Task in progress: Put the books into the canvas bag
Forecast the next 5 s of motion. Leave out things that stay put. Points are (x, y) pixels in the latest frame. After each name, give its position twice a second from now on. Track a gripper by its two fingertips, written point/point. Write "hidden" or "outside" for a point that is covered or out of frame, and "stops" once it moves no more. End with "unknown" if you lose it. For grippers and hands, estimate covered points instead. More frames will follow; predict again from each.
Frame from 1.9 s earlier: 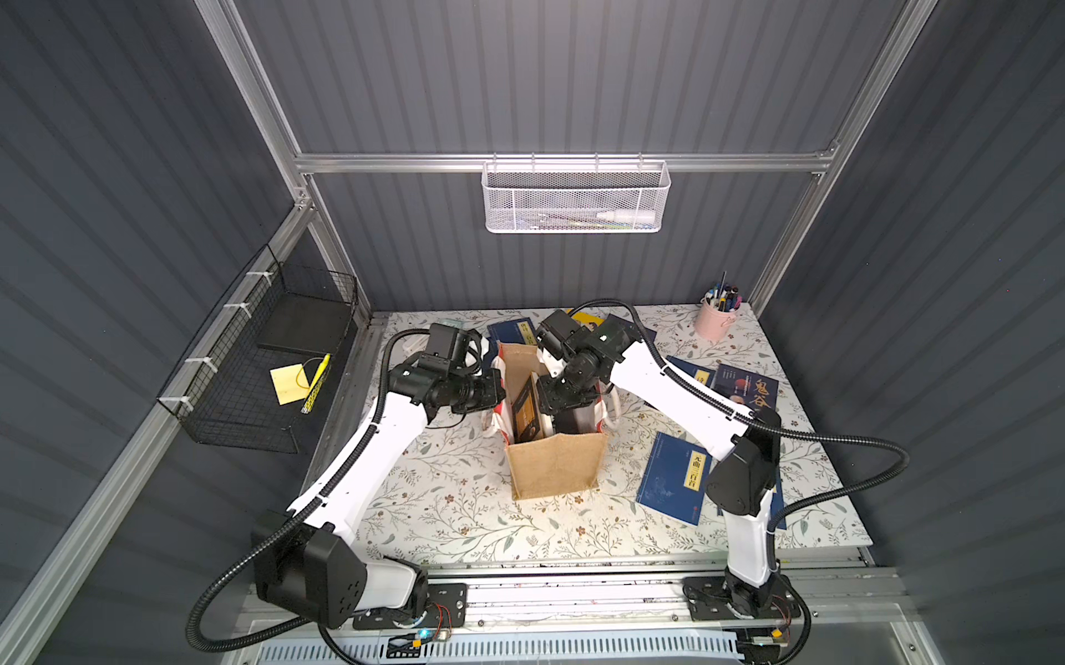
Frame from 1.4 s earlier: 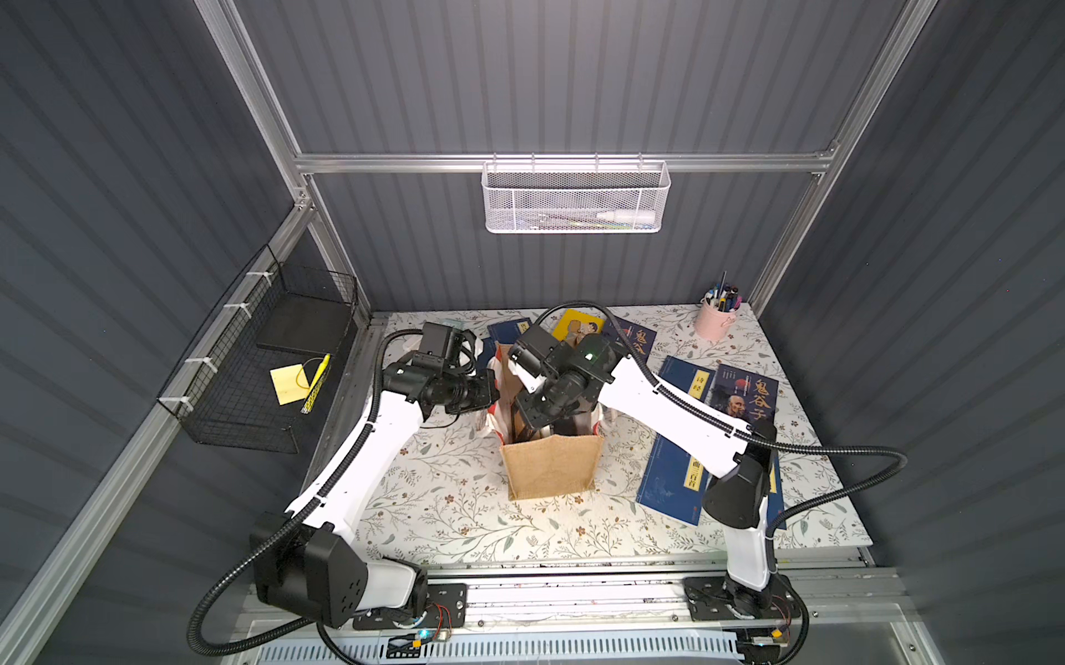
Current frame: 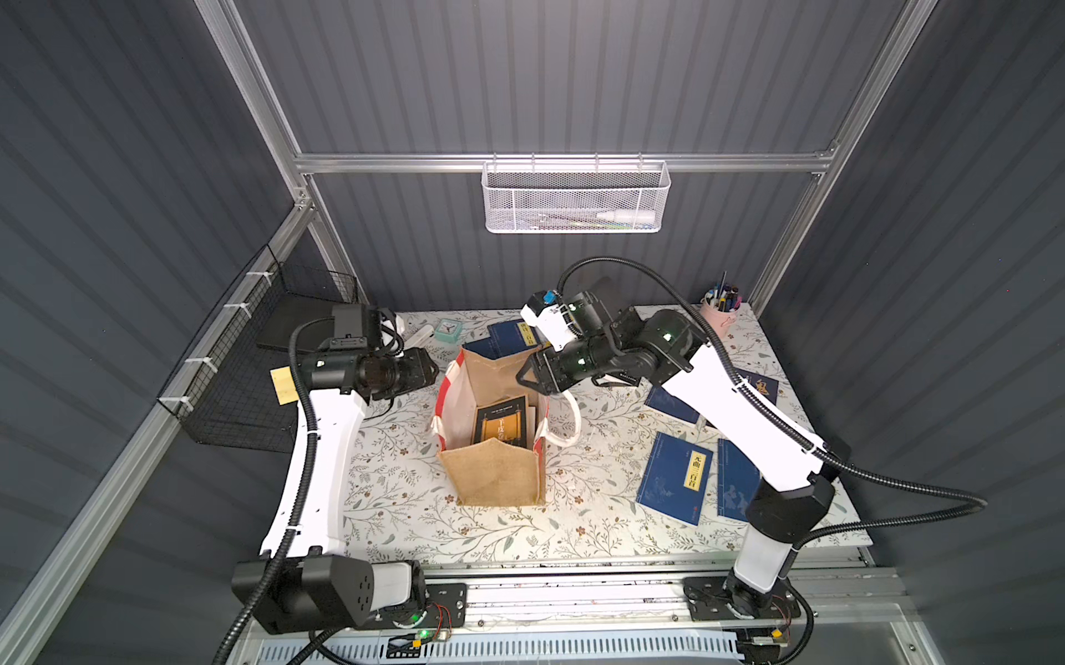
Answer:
purple book with portrait: (621, 351) (621, 351) (621, 351) (621, 351) (621, 351) (621, 351) (621, 352) (621, 346) (611, 310) (605, 301) (603, 298)
robot's left gripper: (413, 377)/(437, 369) (486, 314)/(507, 310) (556, 316)/(577, 317) (574, 342)/(592, 342) (584, 346)/(600, 344) (586, 357)/(601, 355) (602, 364)/(605, 363) (601, 353)/(604, 353) (586, 324)/(589, 325) (569, 323)/(573, 324) (576, 324)/(578, 324)
robot's right gripper: (519, 378)/(536, 370) (611, 359)/(632, 362) (640, 367)/(662, 376) (638, 362)/(660, 374) (631, 359)/(649, 370) (624, 361)/(638, 370) (625, 371)/(639, 380) (642, 363)/(661, 373) (649, 357)/(664, 368) (611, 342)/(621, 348) (609, 331)/(616, 341)

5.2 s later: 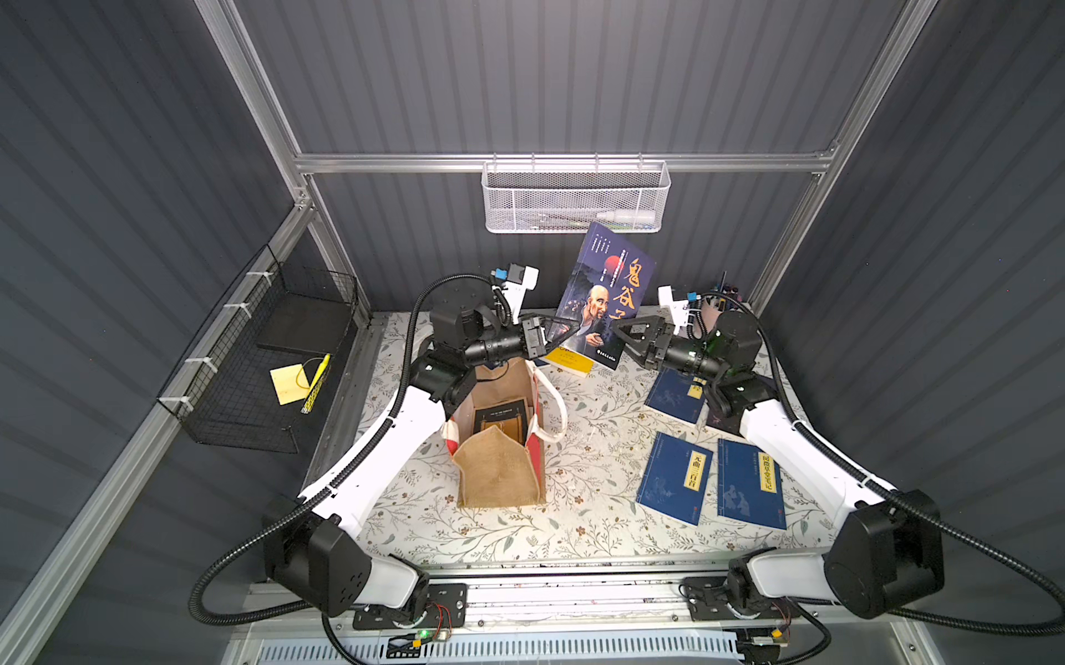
purple book with portrait: (604, 296) (609, 298) (604, 310) (578, 328) (550, 345) (521, 362) (512, 384) (522, 396) (501, 411) (495, 419) (491, 426)
robot's left gripper: (576, 324)/(578, 324) (575, 324)/(577, 323) (561, 336)/(569, 335) (451, 350)/(493, 350) (445, 393)/(483, 397) (454, 397)/(463, 397) (475, 402)/(475, 402) (467, 406)/(468, 406) stops
robot's right gripper: (610, 326)/(614, 337) (618, 319)/(617, 325) (618, 332)/(620, 333) (578, 351)/(582, 352) (529, 379)/(534, 378) (532, 375)/(537, 374) (525, 407)/(531, 406) (535, 413)/(540, 411) (510, 421)/(515, 420) (494, 440)/(499, 440) (492, 443)/(509, 443)

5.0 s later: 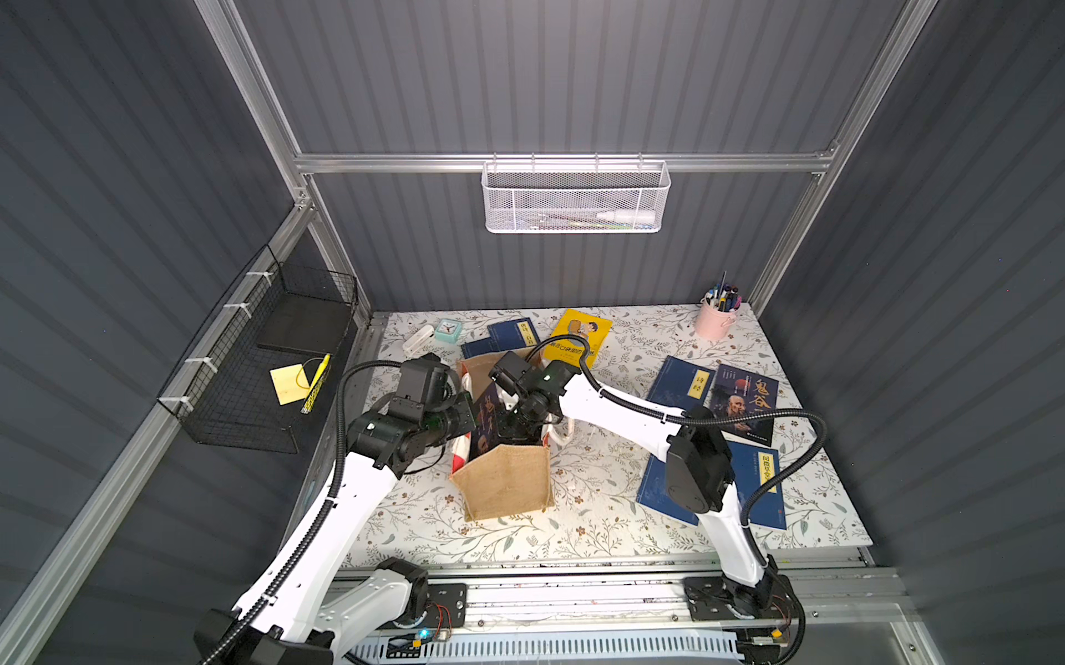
purple book with portrait: (742, 404) (742, 404) (742, 404) (742, 404) (742, 404) (742, 404) (739, 402) (714, 392) (692, 405) (671, 418) (658, 426)
blue book with yellow label: (681, 389) (681, 389) (681, 389) (681, 389) (681, 389) (681, 389) (677, 386) (654, 365) (648, 361) (643, 358) (639, 356)
blue book with yellow label: (674, 477) (674, 477) (674, 477) (674, 477) (674, 477) (674, 477) (674, 477) (675, 480) (680, 494) (684, 508) (687, 517)
robot's left gripper: (471, 412)/(471, 412) (468, 408)/(468, 408) (458, 396)/(459, 396) (424, 356)/(457, 349) (504, 336)/(527, 335) (618, 349)/(638, 355) (646, 386)/(664, 393) (634, 386)/(652, 392) (613, 385)/(632, 391) (603, 377)/(623, 382) (608, 398)/(629, 403)
robot's right gripper: (492, 443)/(509, 443) (506, 421)/(532, 417) (508, 399)/(534, 391) (586, 359)/(616, 357) (696, 383)/(727, 397) (722, 402)/(752, 421) (719, 411)/(747, 429) (678, 390)/(693, 397) (642, 408)/(655, 411) (628, 436)/(649, 441) (664, 449)/(688, 469)

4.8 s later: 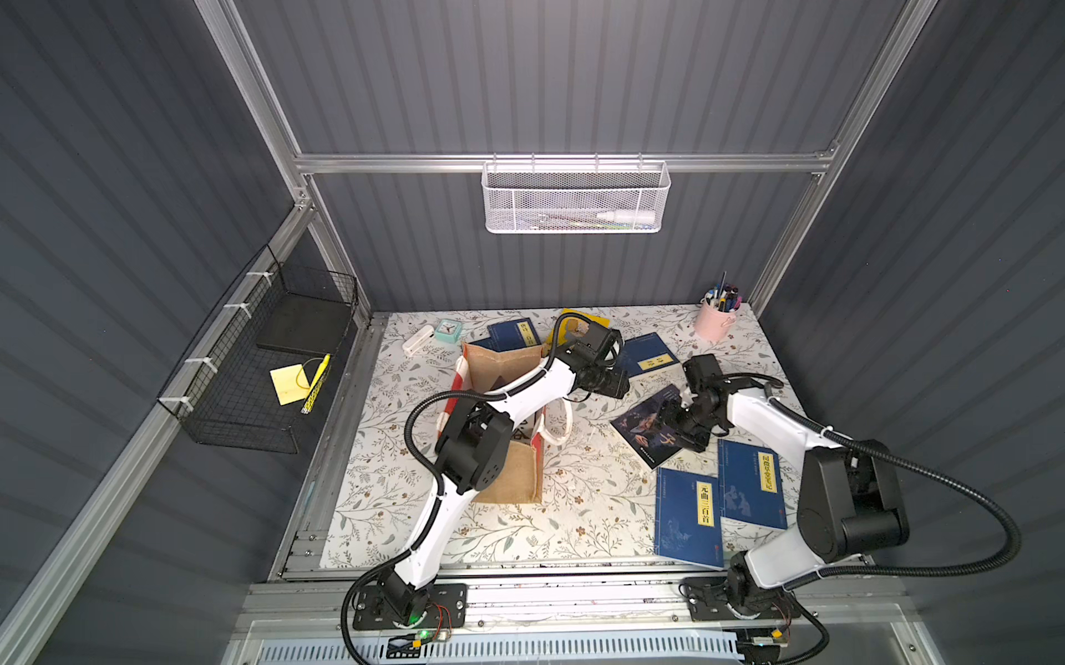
purple book with portrait: (657, 426) (659, 426) (660, 424) (654, 421) (644, 419) (634, 416) (630, 408) (622, 401) (621, 335) (624, 324) (620, 321)
blue book with yellow label: (687, 517) (687, 517) (683, 510) (687, 494) (697, 475) stops
blue book with yellow label: (751, 484) (751, 484) (751, 484) (759, 473) (774, 456) stops
robot's left gripper: (607, 383)/(628, 388) (614, 400)/(634, 405) (622, 401)/(642, 405) (626, 405)/(645, 408) (610, 410)/(628, 411) (602, 417)/(613, 413) (613, 408)/(620, 405) (611, 402)/(614, 401) (600, 348)/(604, 349) (597, 335)/(600, 336) (591, 335)/(594, 336)
robot's right gripper: (651, 429)/(677, 443) (668, 452)/(692, 472) (664, 471)/(689, 491) (659, 442)/(679, 464) (652, 420)/(670, 439) (642, 416)/(661, 431) (634, 412)/(649, 426) (636, 405)/(652, 419) (652, 366)/(669, 376) (624, 353)/(636, 357) (619, 339)/(619, 342)

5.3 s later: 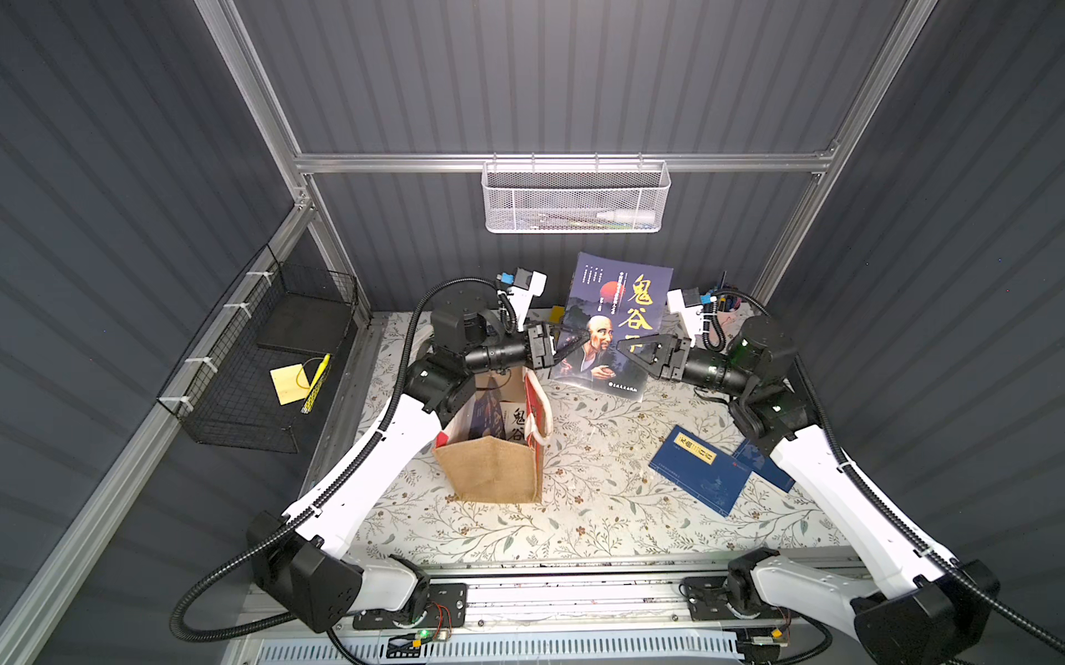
purple book with portrait: (611, 326) (596, 331) (577, 336) (514, 326) (495, 354) (490, 373) (495, 386) (495, 395) (492, 399) (502, 410) (501, 423)
robot's left gripper: (576, 331)/(586, 332) (563, 315)/(565, 314) (557, 324)/(559, 323) (495, 314)/(500, 314) (466, 337)/(471, 338) (487, 359)/(492, 359) (485, 377)/(490, 377) (474, 382)/(479, 382) (483, 386)/(487, 385) (509, 404)/(513, 403) (478, 410)/(499, 410)
robot's right gripper: (617, 346)/(618, 347) (604, 351)/(605, 352) (586, 354)/(588, 355) (550, 378)/(567, 379) (526, 401)/(542, 398) (548, 400)/(548, 399) (537, 401)/(555, 399) (528, 409)/(544, 408) (535, 407)/(538, 406) stops

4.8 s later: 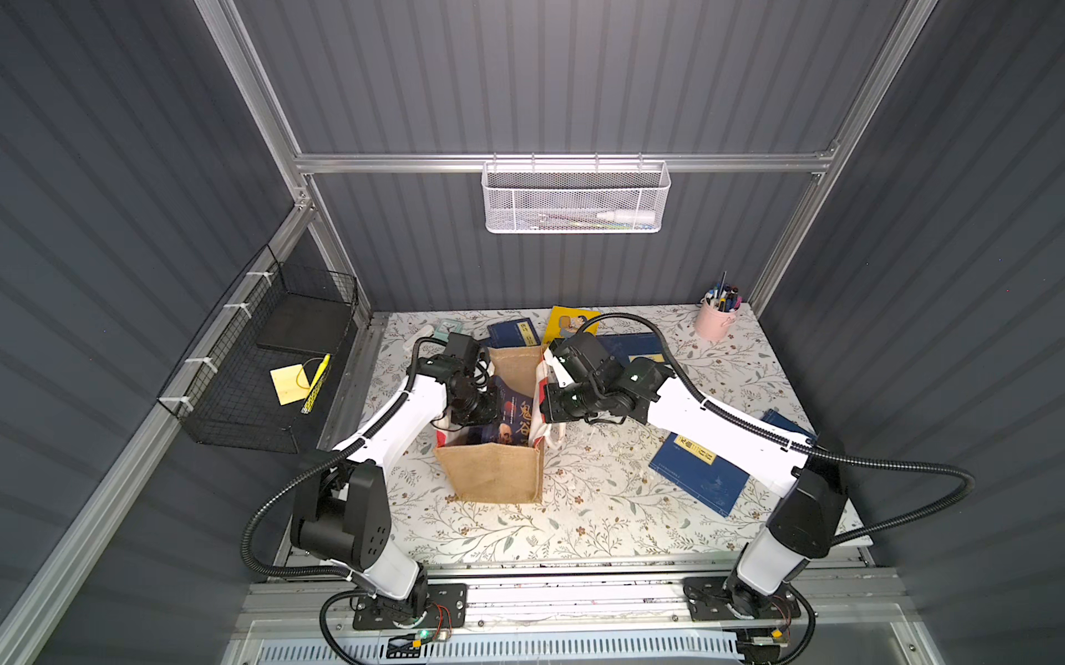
purple book with portrait: (503, 417) (499, 429) (499, 429) (499, 429) (499, 429) (499, 429) (495, 429) (492, 429) stops
robot's left gripper: (495, 418)/(499, 418) (472, 377)/(496, 377) (477, 338)/(502, 337) (569, 339)/(591, 344) (596, 373)/(621, 381) (548, 351)/(571, 353) (531, 345)/(557, 343) (537, 344)/(560, 341) (546, 352)/(560, 346) (556, 363)/(559, 362) (552, 353)/(555, 352)
robot's right gripper: (542, 408)/(543, 408) (540, 408)/(541, 408) (550, 385)/(571, 384) (629, 377)/(650, 384) (645, 383)/(665, 393) (610, 363)/(628, 371) (588, 355)/(606, 364) (580, 352)/(597, 359) (582, 361)/(591, 366) (579, 377)/(588, 381) (595, 359)/(614, 366)

